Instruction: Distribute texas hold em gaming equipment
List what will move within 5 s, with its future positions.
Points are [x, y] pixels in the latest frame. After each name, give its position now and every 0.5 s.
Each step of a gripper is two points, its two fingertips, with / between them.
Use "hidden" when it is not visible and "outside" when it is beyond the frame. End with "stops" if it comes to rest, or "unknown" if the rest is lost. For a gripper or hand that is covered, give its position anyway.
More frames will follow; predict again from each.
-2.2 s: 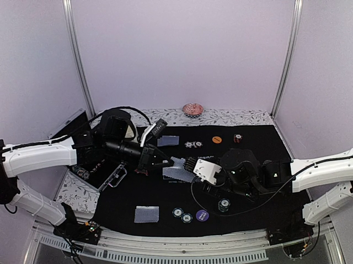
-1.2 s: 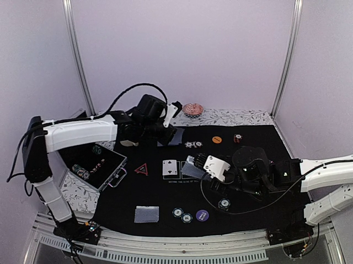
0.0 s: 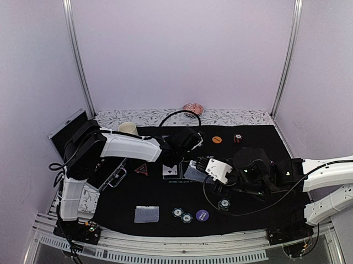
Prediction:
robot's left gripper: [181, 143]/[181, 143] [187, 154]/[187, 154] [189, 169]/[189, 169] [190, 171]/[190, 171] [190, 173]/[190, 173] [188, 172]/[191, 176] [186, 172]/[190, 177] [174, 152]/[184, 161] [179, 154]/[188, 162] [188, 163]/[195, 168] [184, 163]/[189, 167]

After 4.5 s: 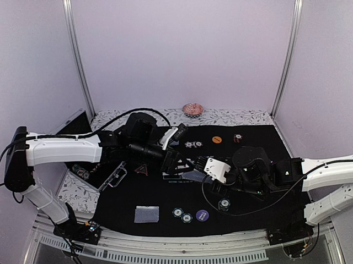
red-suit playing card: [194, 171] [194, 171] [194, 171] [193, 171] [192, 171] [192, 170] [192, 170] [185, 158] [176, 141] [168, 124] [177, 127]
robot's left gripper: [187, 164]/[194, 169] [183, 163]/[189, 167] [187, 162]/[195, 168] [187, 164]/[193, 168] [180, 158]/[186, 162] [184, 164]/[186, 166] [186, 167]/[186, 167] [183, 166]/[183, 166] [178, 161]/[178, 161] [159, 127]/[159, 127] [175, 124]/[175, 124]

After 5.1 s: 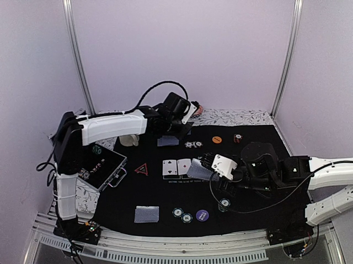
deck of blue-backed cards: [200, 170] [200, 177] [201, 183] stops
red-suit playing card: [182, 131] hidden hidden hidden hidden hidden hidden [199, 167] stops
robot's left gripper: [185, 126]/[185, 126] [196, 145]/[196, 145] [204, 165]/[204, 165] [205, 173]/[205, 173] [205, 173]/[205, 173] [203, 172]/[206, 175] [204, 157]/[212, 168] [145, 152]/[162, 162] [136, 166]/[152, 175] [137, 168]/[151, 176] [137, 168]/[149, 175]
robot's right gripper: [205, 180]/[211, 165] [205, 189]/[209, 173] [204, 194]/[207, 178] stops

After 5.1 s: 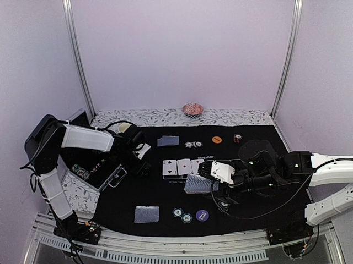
deck of blue-backed cards: [200, 184] [200, 184] [200, 184] [204, 178] [209, 174] [209, 173] [207, 173] [200, 174] [195, 176] [189, 177] [185, 178]
red and black triangular all-in marker: hidden hidden hidden [169, 184] [188, 194] [191, 197] stops
robot's left gripper: [137, 168]/[149, 175] [139, 168]/[148, 174] [144, 166]/[153, 173] [165, 182]/[172, 192] [187, 194]/[194, 204] [185, 190]/[195, 205] [165, 178]/[176, 192] [175, 149]/[187, 159] [187, 166]/[193, 173] [166, 150]/[170, 178] [173, 157]/[173, 187]
robot's right gripper: [204, 195]/[207, 179] [204, 194]/[207, 178] [204, 194]/[207, 178] [207, 188]/[211, 172] [212, 184]/[217, 168] [213, 184]/[218, 168] [211, 184]/[216, 168] [203, 185]/[207, 169] [197, 186]/[200, 170] [190, 187]/[192, 170] [188, 187]/[190, 171]

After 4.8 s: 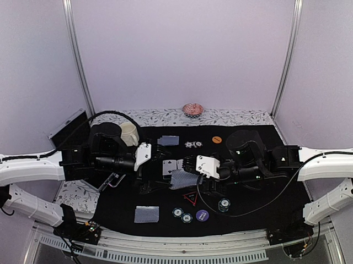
deck of blue-backed cards: [185, 178] [184, 176] [183, 174] [184, 173] [184, 173] [183, 173] stops
robot's left gripper: [172, 156]/[172, 186] [168, 152]/[167, 185] [171, 158]/[171, 189] [161, 160]/[163, 189] [158, 163]/[160, 191] [170, 158]/[169, 188] [177, 156]/[176, 185] [180, 160]/[178, 186] [181, 162]/[179, 186] [181, 164]/[179, 183] [180, 167]/[179, 181]
robot's right gripper: [188, 187]/[190, 170] [187, 183]/[189, 167] [185, 179]/[189, 163] [186, 181]/[190, 165] [187, 181]/[190, 165] [184, 182]/[187, 165] stops

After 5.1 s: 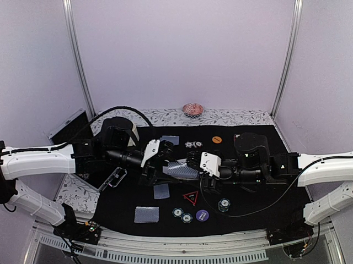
deck of blue-backed cards: [181, 171] [177, 167] [160, 154] [140, 140] [132, 139] [130, 141] [130, 142] [135, 143] [148, 144] [159, 142] [162, 145]
blue-backed playing card: [161, 189] [161, 189] [161, 189] [161, 189] [161, 189] [157, 191] [165, 178] [222, 153] [222, 158] [217, 163] [218, 164]
robot's left gripper: [180, 167]/[179, 180] [176, 166]/[175, 178] [156, 153]/[159, 164] [133, 144]/[140, 151] [125, 143]/[133, 150] [124, 144]/[132, 151] [124, 146]/[131, 153] [128, 145]/[134, 153] [141, 142]/[146, 152] [154, 141]/[157, 151] [158, 143]/[160, 154]
robot's right gripper: [184, 180]/[187, 162] [183, 185]/[189, 155] [204, 126]/[221, 115] [171, 166]/[184, 164] [162, 186]/[171, 185] [163, 188]/[164, 188] [169, 176]/[169, 176] [230, 149]/[230, 149] [231, 157]/[231, 157] [223, 160]/[223, 160] [222, 158]/[226, 159]

